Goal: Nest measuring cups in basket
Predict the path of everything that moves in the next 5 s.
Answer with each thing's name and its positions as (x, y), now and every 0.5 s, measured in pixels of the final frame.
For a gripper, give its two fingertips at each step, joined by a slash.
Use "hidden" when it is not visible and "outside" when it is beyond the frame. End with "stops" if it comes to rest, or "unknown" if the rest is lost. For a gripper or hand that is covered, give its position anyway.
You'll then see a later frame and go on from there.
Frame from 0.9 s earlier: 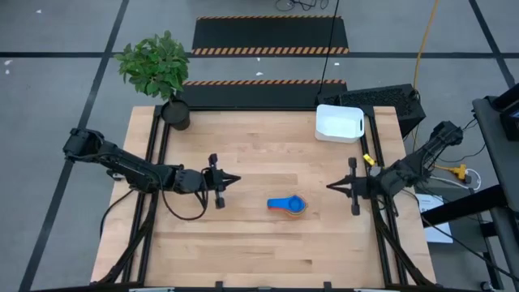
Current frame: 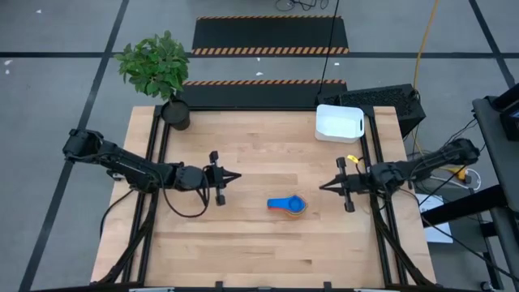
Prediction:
robot's left gripper: (242, 175)/(242, 176) (242, 176)/(242, 177) (241, 177)/(241, 177) (240, 177)/(240, 177) (217, 165)/(217, 165) (211, 168)/(211, 168) (204, 170)/(204, 170) (203, 164)/(203, 165) (204, 169)/(204, 169) stops
robot's right gripper: (319, 187)/(319, 187) (319, 187)/(319, 187) (321, 180)/(321, 180) (325, 170)/(325, 170) (325, 168)/(325, 168) (324, 169)/(324, 169) (324, 169)/(324, 169) (324, 172)/(324, 172) stops

